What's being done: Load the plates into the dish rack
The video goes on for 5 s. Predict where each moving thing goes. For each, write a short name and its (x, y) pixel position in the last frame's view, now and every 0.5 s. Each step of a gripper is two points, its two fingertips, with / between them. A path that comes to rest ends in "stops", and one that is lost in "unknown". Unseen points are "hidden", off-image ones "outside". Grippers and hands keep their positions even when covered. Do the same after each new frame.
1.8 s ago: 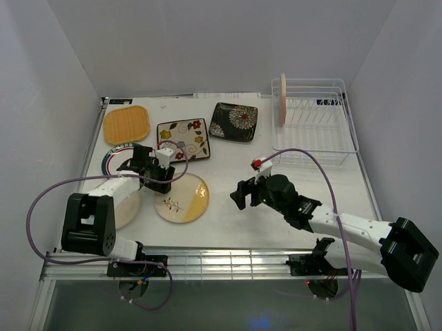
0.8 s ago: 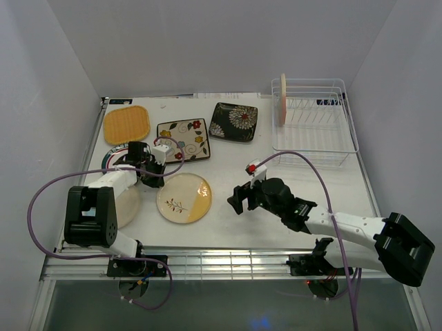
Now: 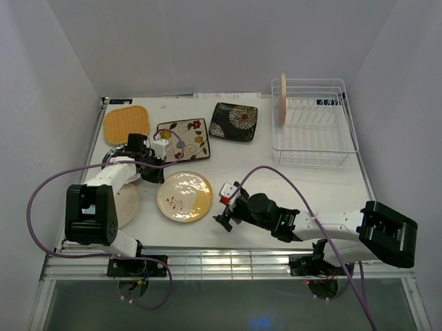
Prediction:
cream and yellow round plate: (184, 197) (188, 196) (191, 194) (192, 194) (193, 193) (193, 193) (193, 193) (193, 192) (198, 191) (206, 188) (215, 181)
robot's left gripper: (163, 181)/(163, 181) (165, 180)/(165, 180) (168, 180)/(168, 180) (169, 179)/(169, 179) (169, 179)/(169, 179) (170, 180)/(170, 180) (170, 179)/(170, 179) (168, 179)/(174, 180) (163, 172)/(179, 175) (157, 164)/(174, 168) (154, 161)/(171, 166)
robot's right gripper: (212, 216)/(224, 194) (200, 228)/(207, 205) (187, 229)/(192, 207) (180, 227)/(184, 206) (177, 221)/(181, 203) (180, 216)/(183, 202) (183, 207)/(184, 204) (183, 206)/(184, 203) (187, 207)/(188, 204) (197, 200)/(198, 197) (204, 189)/(206, 187)

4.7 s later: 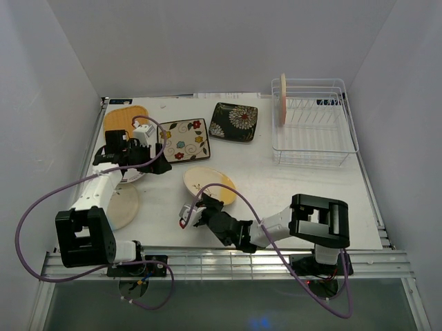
cream and yellow round plate: (210, 186) (219, 177) (231, 160) (259, 132) (291, 115) (300, 107) (298, 97) (293, 94) (291, 95) (291, 96) (289, 99)
robot's right gripper: (200, 195)/(201, 193) (208, 182)/(210, 180) (221, 160)/(224, 158) (254, 126)/(258, 124) (293, 101)/(297, 101) (298, 92)/(302, 92) (298, 81)/(302, 81) (292, 76)/(296, 77) (291, 84)/(294, 85) (291, 81)/(294, 81) (288, 86)/(291, 87)

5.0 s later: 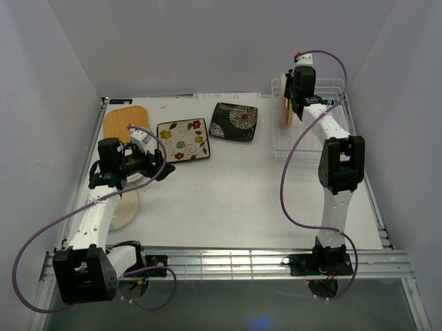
robot's left gripper: (159, 158)/(174, 166) (159, 158)/(174, 166) (159, 158)/(174, 166) (158, 158)/(174, 166) (158, 158)/(174, 166) (155, 156)/(171, 161) (155, 150)/(172, 150) (155, 142)/(171, 139) (156, 142)/(171, 137) (157, 144)/(172, 138) (160, 147)/(173, 140)
robot's right gripper: (288, 87)/(291, 87) (287, 77)/(293, 77) (290, 69)/(297, 70) (266, 67)/(282, 67) (231, 98)/(250, 89) (208, 140)/(224, 126) (204, 151)/(220, 134) (206, 160)/(222, 142) (207, 165)/(223, 147) stops

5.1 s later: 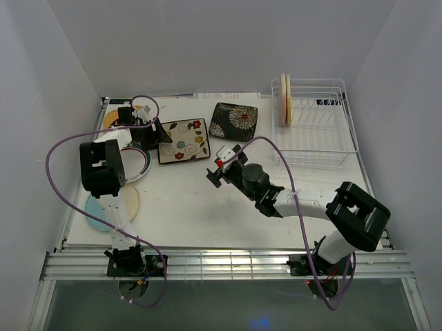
robot's left gripper: (160, 147)/(172, 141) (160, 148)/(169, 143) (161, 149)/(166, 145) (162, 150)/(164, 149) stops
robot's right gripper: (207, 167)/(224, 150) (206, 169)/(223, 152) (206, 172)/(223, 154) (208, 177)/(225, 159) (202, 182)/(215, 162) (192, 185)/(198, 164) (184, 183)/(187, 163) (175, 175)/(176, 159) (174, 172)/(175, 160) (175, 161)/(176, 155) (176, 159)/(176, 158)

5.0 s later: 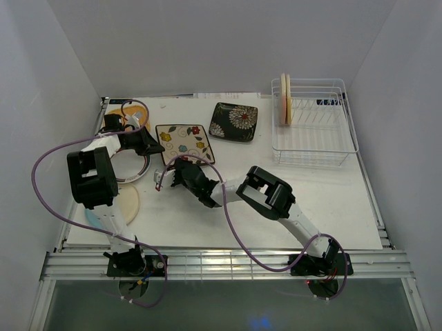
cream square plate with colorful flowers: (185, 146) (187, 146) (190, 148) (196, 149) (202, 148) (215, 143) (228, 132) (248, 114) (278, 96) (302, 93) (304, 95)
robot's left gripper: (163, 150)/(165, 149) (162, 154)/(169, 148) (158, 148)/(168, 142) (157, 146)/(167, 140) (153, 144)/(163, 138) (153, 144)/(163, 138) (153, 144)/(163, 139) (153, 145)/(163, 139) stops
robot's right gripper: (176, 159)/(176, 158) (178, 161)/(179, 160) (184, 162)/(184, 161) (188, 160)/(189, 159) (197, 162)/(198, 161) (212, 151)/(212, 150) (223, 138)/(224, 137) (244, 115)/(245, 114) (274, 94)/(276, 94) (300, 86)/(302, 85) (300, 84)/(302, 83)

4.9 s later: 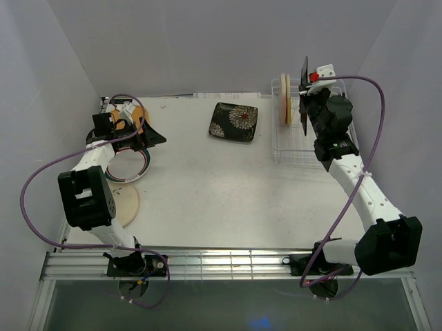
cream square plate with colorful flowers: (305, 96) (300, 92) (300, 89) (300, 87) (302, 87) (302, 93) (303, 98) (303, 101) stops
robot's left gripper: (155, 144)/(166, 139) (160, 144)/(171, 141) (163, 145)/(174, 142) stops
robot's right gripper: (301, 84)/(303, 84) (298, 81)/(300, 80) (301, 81)/(302, 81) (301, 69)/(302, 69) (302, 74)/(303, 74) (303, 82)/(304, 82) (304, 90)/(305, 90) (304, 94)/(306, 94) (304, 103)/(307, 103) (304, 107)/(309, 107) (298, 109)/(312, 108)

